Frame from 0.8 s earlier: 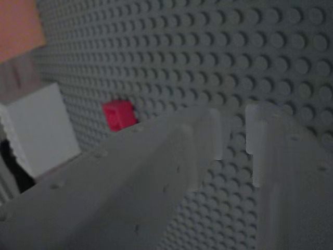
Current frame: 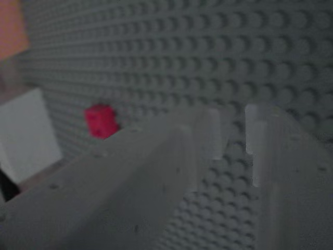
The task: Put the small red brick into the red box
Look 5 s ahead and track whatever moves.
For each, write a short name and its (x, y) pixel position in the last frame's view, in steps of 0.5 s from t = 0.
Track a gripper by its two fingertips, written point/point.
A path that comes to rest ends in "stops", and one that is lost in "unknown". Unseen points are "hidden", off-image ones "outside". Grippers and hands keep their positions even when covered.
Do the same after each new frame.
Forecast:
small red brick: (101, 122) (144, 113) (186, 105) (217, 68) (204, 90) (190, 119) (188, 131) (193, 124) (199, 126) (207, 130) hidden
robot gripper: (227, 125)/(249, 125) (180, 123)/(249, 125) (134, 121)/(249, 125) (128, 120)/(249, 125) (125, 120)/(249, 125) (123, 120)/(249, 125) (129, 120)/(249, 125) (147, 120)/(249, 124) (159, 121)/(249, 124) (169, 122)/(250, 125) (170, 122)/(249, 125)

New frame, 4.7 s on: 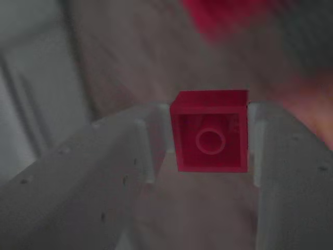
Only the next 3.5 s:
robot gripper: (173, 123)/(250, 125) (168, 122)/(249, 125) (162, 121)/(249, 124) (188, 122)/(249, 124) (221, 125)/(249, 124) (227, 125)/(249, 124) stops

